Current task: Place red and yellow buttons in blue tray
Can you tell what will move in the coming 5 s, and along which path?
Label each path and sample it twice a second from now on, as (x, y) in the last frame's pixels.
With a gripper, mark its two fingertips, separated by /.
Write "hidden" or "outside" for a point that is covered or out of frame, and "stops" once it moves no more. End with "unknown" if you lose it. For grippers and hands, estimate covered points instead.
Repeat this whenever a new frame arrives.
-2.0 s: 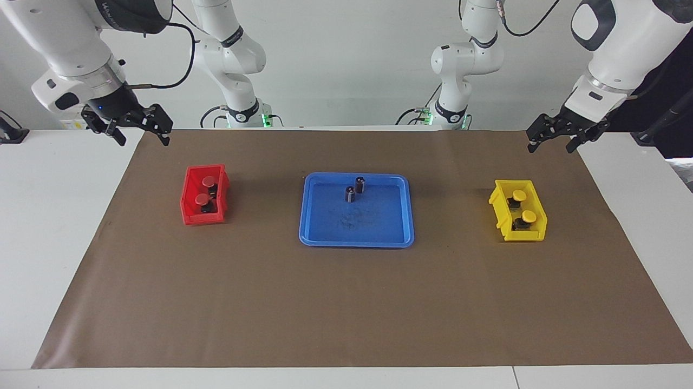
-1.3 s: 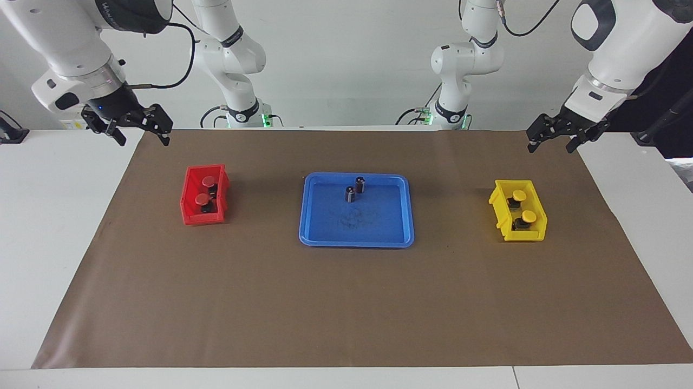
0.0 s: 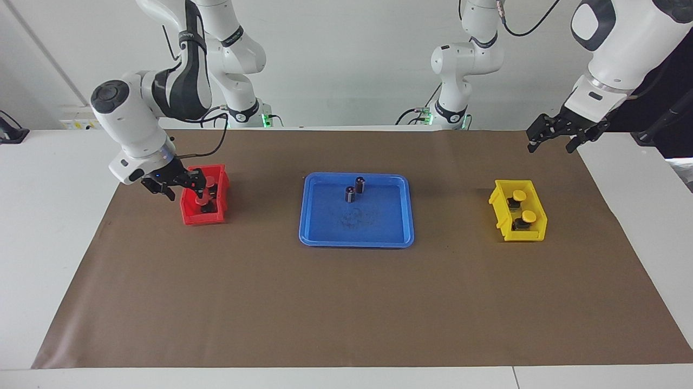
red push button: (204, 204) (204, 204) (204, 204) (204, 204) (204, 204) (208, 194) (282, 195) (340, 213) (352, 217) stops
robot's left gripper: (533, 150)/(569, 150) (533, 150)/(569, 150) (533, 150)/(569, 150) (533, 150)/(569, 150) (533, 150)/(569, 150) (533, 150)/(569, 150) (533, 150)/(569, 150) (533, 150)/(569, 150) (535, 156)/(571, 156) (527, 195)/(557, 195) (519, 204)/(542, 203)
robot's right gripper: (174, 199)/(200, 197) (186, 204)/(209, 202) (190, 205)/(212, 203) (193, 204)/(213, 202) (196, 203)/(210, 201) (190, 190)/(206, 188) (275, 192)/(291, 192) (339, 213)/(353, 213) (346, 216)/(360, 216) (344, 215)/(357, 215) (336, 210)/(362, 210)

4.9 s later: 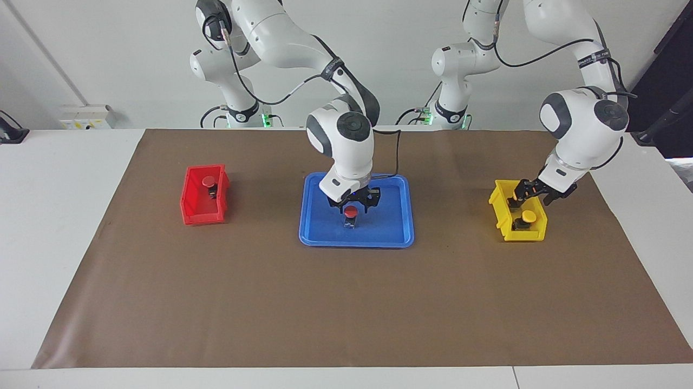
yellow push button: (516, 200) (516, 200) (516, 200) (516, 200) (521, 194) (484, 193) (418, 203) (385, 215) (376, 216) stops
robot's left gripper: (521, 205)/(546, 204) (516, 201)/(538, 200) (512, 197)/(533, 196) (510, 196)/(529, 196) (516, 196)/(528, 196) (500, 178)/(514, 176) (397, 201)/(410, 200) (376, 214)/(389, 212) (369, 214)/(381, 212) (367, 214)/(386, 211) (399, 201)/(426, 194)
robot's right gripper: (342, 212)/(364, 212) (273, 193)/(302, 192) (183, 174)/(210, 171) (185, 178)/(208, 175) (188, 183)/(210, 180) (197, 184)/(218, 181) stops

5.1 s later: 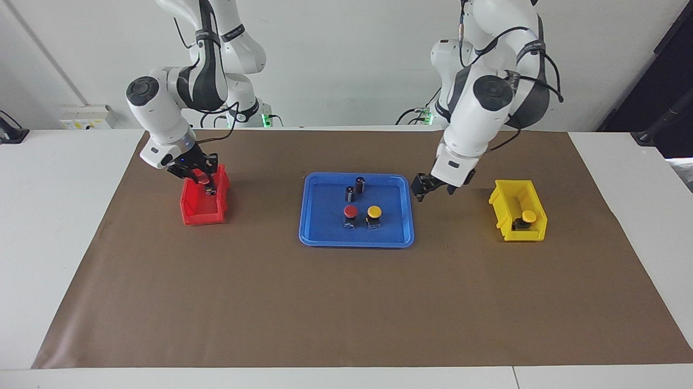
red push button: (207, 184) (241, 177) (316, 213) (322, 220) stops
yellow push button: (525, 220) (525, 220) (525, 220) (525, 220) (525, 220) (525, 220) (525, 220) (525, 220) (525, 221) (498, 207) (421, 206)
robot's left gripper: (416, 199)/(444, 193) (504, 207)/(534, 205) (522, 216)/(546, 216) (524, 219)/(547, 219) (528, 216)/(551, 217) (525, 217)/(548, 217) (520, 216)/(543, 216) (518, 217)/(537, 217) (523, 217)/(536, 218) (496, 200)/(511, 199) (406, 201)/(419, 199)
robot's right gripper: (199, 183)/(212, 181) (221, 171)/(236, 168) (309, 211)/(324, 211) (314, 218)/(328, 217) (310, 218)/(327, 217) (292, 219)/(322, 219) (215, 177)/(252, 184) (137, 139)/(178, 143) (117, 138)/(158, 141) stops

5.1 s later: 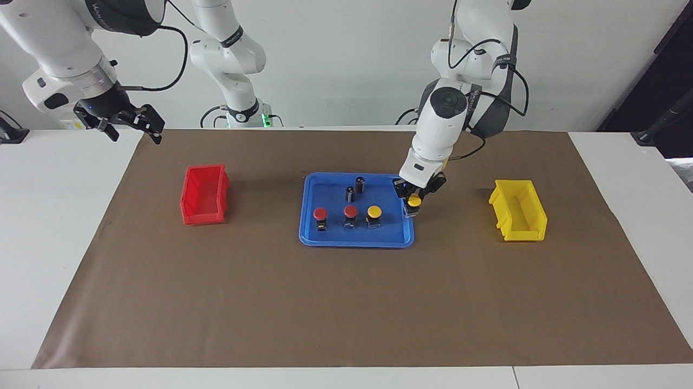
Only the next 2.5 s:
yellow push button: (413, 206) (405, 212) (401, 214) stops
robot's left gripper: (406, 203)/(419, 201) (399, 209)/(411, 207) (394, 210)/(407, 208) (392, 212)/(407, 211) (387, 206)/(413, 203) (426, 191)/(459, 190)

